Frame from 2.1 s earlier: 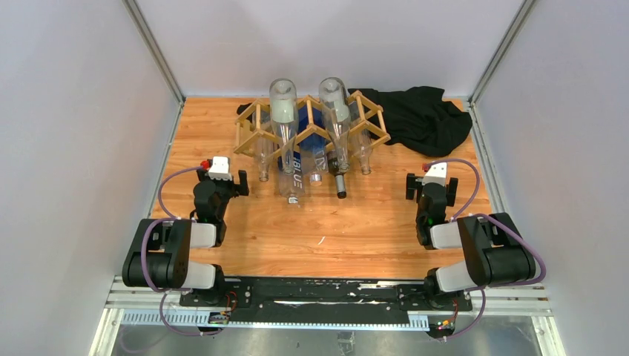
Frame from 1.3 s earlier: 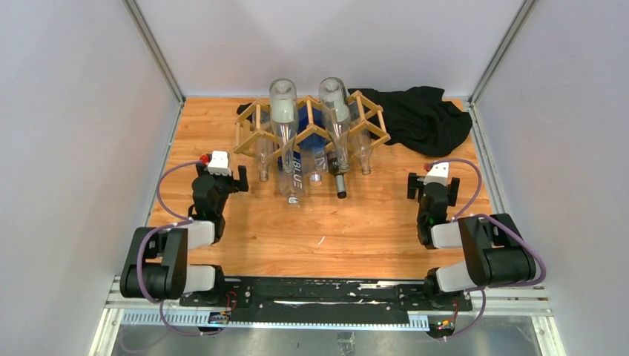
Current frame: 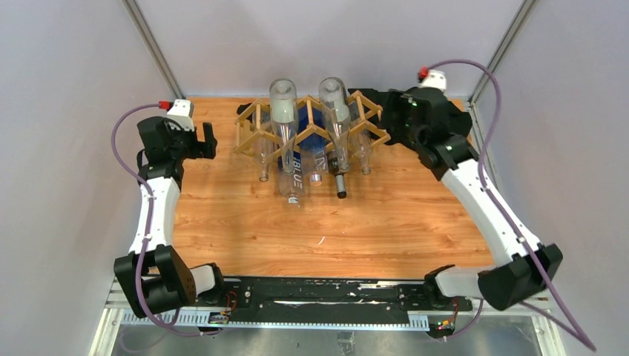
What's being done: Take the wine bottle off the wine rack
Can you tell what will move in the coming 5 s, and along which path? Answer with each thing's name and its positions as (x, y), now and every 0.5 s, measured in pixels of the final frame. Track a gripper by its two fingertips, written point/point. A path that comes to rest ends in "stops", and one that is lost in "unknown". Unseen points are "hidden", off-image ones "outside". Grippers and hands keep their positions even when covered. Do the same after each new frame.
large clear bottle with black and gold label: (284, 121) (284, 121) (284, 121) (284, 121) (284, 121) (283, 125) (284, 130) (285, 134) (281, 156) (276, 172) (270, 188)
robot's left gripper: (187, 137)/(216, 140) (193, 137)/(221, 141) (198, 140)/(224, 145) (202, 141)/(227, 148) (214, 144)/(237, 155) (221, 145)/(243, 161) (222, 134)/(241, 157) (234, 119)/(248, 150) (245, 129)/(249, 164) (253, 150)/(252, 182) (254, 157)/(252, 189)
robot's right gripper: (381, 113)/(413, 118) (299, 129)/(330, 123) (278, 148)/(307, 140) (274, 154)/(298, 147) (279, 154)/(294, 151) (282, 158)/(296, 155) (286, 168)/(299, 165) (290, 174)/(303, 171) (294, 197)/(307, 192) (293, 218)/(303, 209) (289, 227)/(299, 216)

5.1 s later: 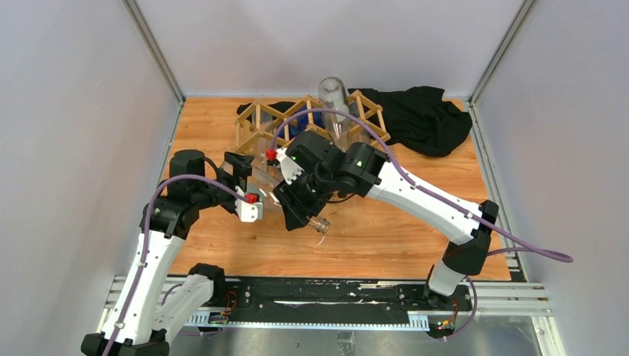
large clear bottle with black and gold label: (269, 191) (271, 188) (274, 181) (272, 166) (268, 155) (269, 170) (289, 187) (337, 201) (376, 198) (405, 182) (399, 163)
robot's left gripper: (254, 158)/(252, 190) (252, 160)/(251, 188) (247, 160)/(255, 189) (247, 162)/(263, 189) (256, 174)/(272, 199) (259, 182)/(273, 207) (254, 164)/(270, 191) (246, 150)/(266, 175) (227, 133)/(253, 155) stops
robot's right gripper: (288, 228)/(297, 217) (286, 227)/(297, 213) (285, 194)/(305, 169) (308, 165)/(332, 140) (264, 158)/(287, 138) (256, 147)/(267, 138) (275, 158)/(288, 149) (325, 172)/(337, 163) (372, 176)/(386, 171) (405, 150)/(419, 150) (401, 134)/(414, 136)

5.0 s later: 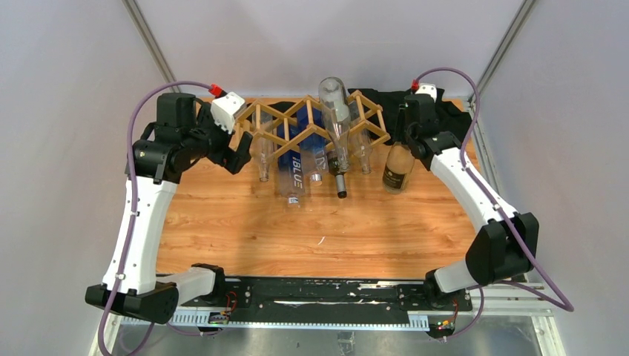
large clear wine bottle: (336, 119) (336, 119) (336, 119) (336, 118) (335, 118) (335, 117) (335, 117) (336, 119) (332, 125) (306, 145) (275, 177)
robot's left gripper: (225, 137)/(251, 156) (227, 137)/(252, 156) (229, 137)/(254, 157) (229, 138)/(254, 157) (229, 139)/(254, 159) (230, 141)/(254, 162) (231, 142)/(254, 163) (234, 152)/(255, 176) (240, 151)/(257, 179) (238, 156)/(251, 191) (241, 165)/(246, 199)
robot's right gripper: (402, 130)/(415, 131) (401, 123)/(413, 125) (399, 110)/(428, 115) (361, 101)/(395, 101) (326, 140)/(354, 137) (324, 149)/(348, 147) (328, 146)/(343, 146) (330, 151)/(344, 151) (332, 152)/(346, 151) (309, 178)/(323, 174) (283, 215)/(294, 207)

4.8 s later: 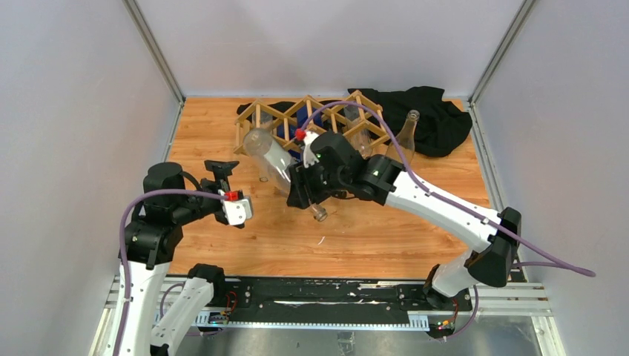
large clear wine bottle: (278, 168) (269, 190) (263, 205) (262, 203) (261, 192) (261, 181) (262, 171) (264, 174) (269, 177) (305, 181) (365, 199)
robot's left gripper: (239, 162)/(248, 197) (245, 174)/(245, 204) (246, 175)/(243, 204) (243, 175)/(244, 202) (239, 170)/(249, 197) (236, 171)/(250, 198) (244, 173)/(262, 200) (254, 183)/(269, 210) (253, 179)/(268, 209) (244, 158)/(264, 185) (236, 153)/(259, 175)
robot's right gripper: (288, 202)/(300, 195) (280, 227)/(290, 217) (279, 241)/(288, 230) (276, 241)/(288, 225) (269, 213)/(285, 189) (285, 185)/(305, 158) (296, 170)/(318, 143) (260, 163)/(279, 142) (257, 155)/(268, 145) (314, 165)/(326, 156) (370, 182)/(384, 175)

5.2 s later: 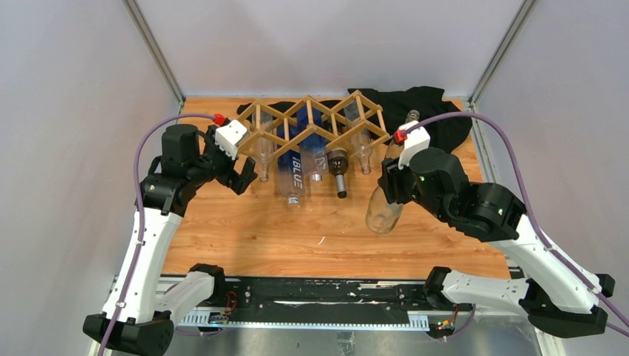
large clear wine bottle: (385, 205) (409, 194) (424, 178) (429, 168) (429, 156) (430, 151) stops
robot's left gripper: (234, 153)/(258, 174) (231, 152)/(255, 173) (229, 152)/(253, 172) (228, 151)/(253, 170) (227, 147)/(251, 166) (225, 147)/(249, 165) (224, 145)/(248, 162) (207, 146)/(232, 160) (202, 148)/(227, 163) stops
robot's right gripper: (381, 178)/(395, 172) (408, 166)/(423, 164) (431, 147)/(446, 149) (439, 139)/(452, 143) (439, 126)/(451, 130) (435, 120)/(456, 127) (436, 89)/(467, 101) (313, 127)/(344, 126) (255, 160)/(284, 156) (248, 168)/(275, 165) (255, 171)/(277, 170)

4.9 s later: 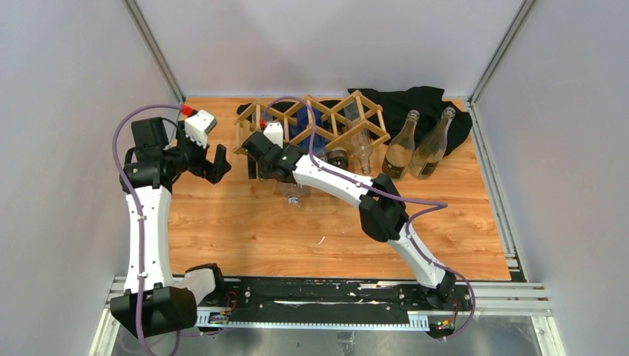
slim clear glass bottle: (263, 146) (262, 146) (253, 146) (247, 155) (255, 170) (260, 178) (261, 206) (261, 239) (263, 243) stops
wooden lattice wine rack: (312, 126) (311, 126) (303, 126) (292, 128) stops
blue bottle with BLUE lettering: (291, 163) (291, 163) (285, 163) (277, 165) stops
blue square glass bottle: (313, 143) (312, 143) (305, 142) (297, 143) stops
dark brown wine bottle: (338, 165) (338, 165) (333, 163) (326, 160) stops
slim clear glass bottle: (360, 138) (359, 137) (352, 133) (341, 129) stops
robot's left gripper: (206, 150)/(231, 165) (206, 151)/(231, 167) (204, 152)/(230, 169) (206, 154)/(230, 172) (210, 160)/(232, 180) (222, 160)/(239, 187) (242, 172)/(248, 205) (244, 187)/(251, 219) (258, 215)/(258, 245) (258, 235)/(253, 262) (256, 236)/(253, 258)
robot's right gripper: (256, 172)/(279, 170) (257, 169)/(267, 169) (251, 173)/(260, 172) (251, 187)/(260, 185) (261, 203)/(270, 200) (271, 211)/(281, 207) (286, 208)/(286, 208) (284, 228)/(297, 222) (300, 230)/(324, 220) (336, 203)/(365, 199) (337, 202)/(366, 200)

